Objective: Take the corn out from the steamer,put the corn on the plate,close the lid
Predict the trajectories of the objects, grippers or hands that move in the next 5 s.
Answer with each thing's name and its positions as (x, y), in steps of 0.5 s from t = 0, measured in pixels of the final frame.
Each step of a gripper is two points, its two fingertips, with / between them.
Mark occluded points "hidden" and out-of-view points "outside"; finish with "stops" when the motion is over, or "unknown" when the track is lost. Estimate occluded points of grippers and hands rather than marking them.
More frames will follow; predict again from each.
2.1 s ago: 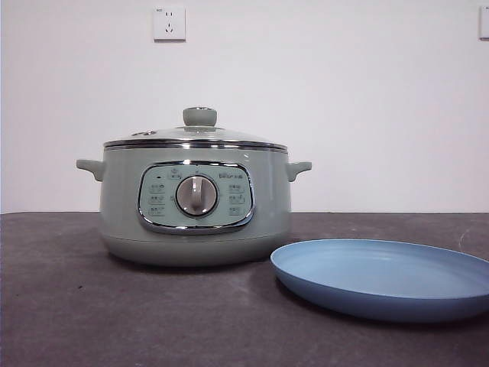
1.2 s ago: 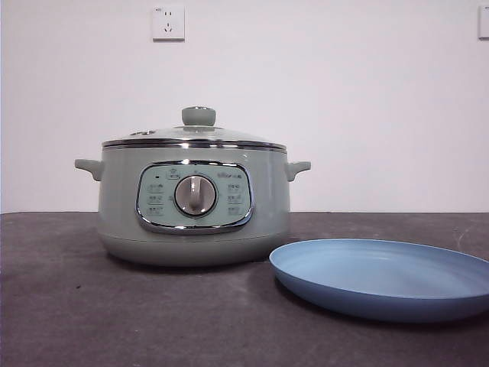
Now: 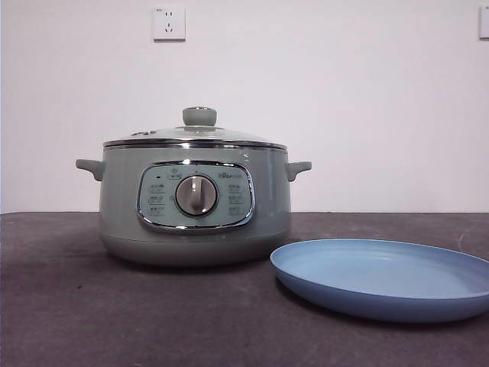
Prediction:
glass lid with knob: (196, 135) (196, 135) (196, 135) (196, 135) (196, 135) (196, 135) (196, 135) (196, 135) (196, 135) (196, 134) (200, 120)
left gripper: outside outside outside outside outside (137, 53)/(178, 25) (166, 106)/(209, 90) (179, 126)/(221, 119) (188, 125)/(219, 121) (191, 123)/(217, 121) (193, 108)/(220, 105)

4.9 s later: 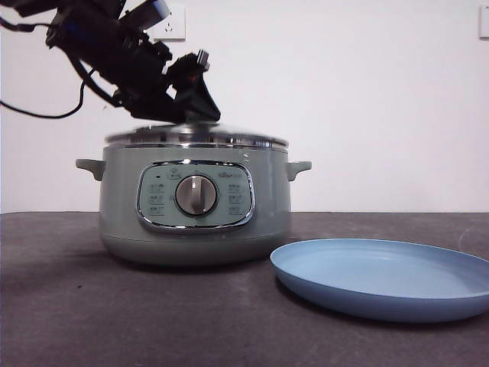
glass lid with knob: (197, 131) (199, 68) (185, 15) hidden hidden hidden hidden hidden hidden hidden hidden
yellow corn cob: hidden hidden hidden hidden hidden hidden hidden hidden hidden (209, 151) (278, 35)
left gripper: (192, 122)/(219, 119) (197, 79)/(225, 76) outside outside outside outside outside outside outside outside outside
right gripper: outside outside outside outside (276, 10)/(326, 39) (186, 40)/(242, 82) (150, 102)/(207, 124) (156, 174)/(210, 178) (171, 186)/(217, 185) (187, 169)/(219, 166) (252, 42)/(276, 50)

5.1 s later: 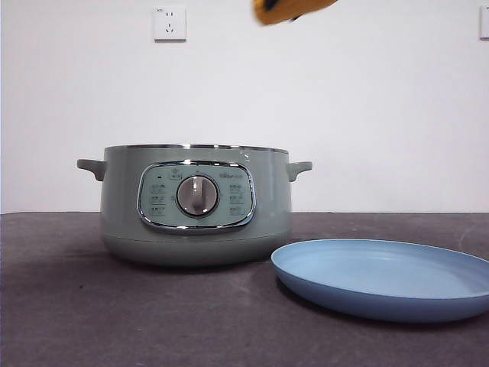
glass lid with knob: hidden hidden hidden hidden hidden hidden (182, 84) (194, 118) (195, 125) (197, 131) (197, 132)
yellow corn cob: (296, 5) (377, 6) (408, 182) (389, 247) (375, 265) stops
left gripper: outside outside outside outside outside outside (180, 61)/(210, 61) (191, 97)/(220, 97) (190, 109)/(219, 108) (188, 120)/(219, 117) (188, 123)/(219, 120)
right gripper: (267, 10)/(291, 21) (361, 9)/(388, 14) (357, 199)/(390, 197) (339, 257)/(385, 251) (330, 252)/(395, 245) (355, 147)/(428, 162) outside outside outside outside outside

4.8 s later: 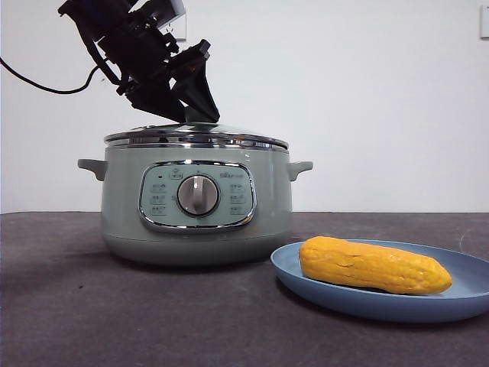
left gripper: (188, 122)/(219, 119) (189, 123)/(219, 120) (190, 124)/(220, 120) (190, 126)/(220, 124) (186, 126)/(219, 124) (172, 101)/(215, 93) (131, 5)/(176, 4) outside outside outside outside

